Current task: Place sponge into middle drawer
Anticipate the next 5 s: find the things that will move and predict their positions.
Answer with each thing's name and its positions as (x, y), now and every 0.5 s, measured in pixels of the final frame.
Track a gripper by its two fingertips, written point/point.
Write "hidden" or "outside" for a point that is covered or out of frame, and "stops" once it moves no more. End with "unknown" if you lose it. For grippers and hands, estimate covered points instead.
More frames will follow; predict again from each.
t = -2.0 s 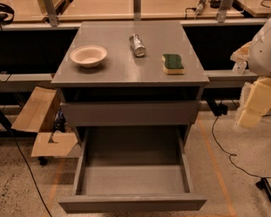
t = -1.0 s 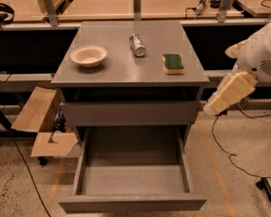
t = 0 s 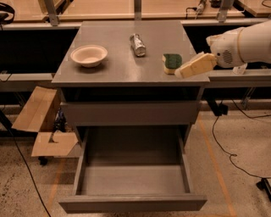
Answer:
green and yellow sponge: (173, 64) (173, 64) (173, 64) (173, 64) (173, 64) (173, 64) (173, 64) (171, 62) (172, 59) (174, 58) (173, 67)
robot gripper: (177, 75)/(182, 67) (174, 70)/(179, 63) (171, 73)/(176, 65) (167, 77)/(172, 68) (162, 77)/(169, 68) (160, 74)/(167, 63) (158, 70)/(166, 58) (161, 67)/(167, 57) (163, 65)/(169, 55) (165, 64)/(170, 54) (165, 74)/(169, 62)

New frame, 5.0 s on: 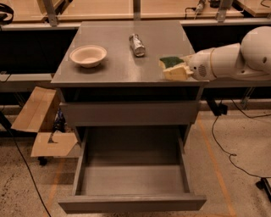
green and yellow sponge: (173, 67) (163, 86) (160, 98) (154, 107) (143, 129) (136, 141) (129, 153) (127, 159) (125, 165) (123, 171) (124, 174)
robot gripper: (165, 74)/(169, 62) (155, 94)/(160, 81) (152, 106)/(157, 92) (147, 116)/(151, 101) (137, 139)/(141, 122) (130, 150)/(134, 134) (122, 161)/(127, 146) (121, 168)/(125, 152) (119, 174)/(123, 158) (118, 181)/(122, 164) (118, 183)/(122, 167)

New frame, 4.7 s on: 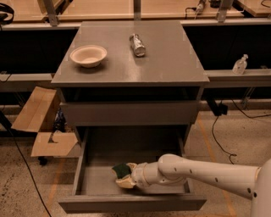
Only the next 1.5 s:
robot gripper: (117, 183)/(122, 167) (119, 183)/(123, 168) (118, 186)/(124, 167) (117, 190)/(126, 166)

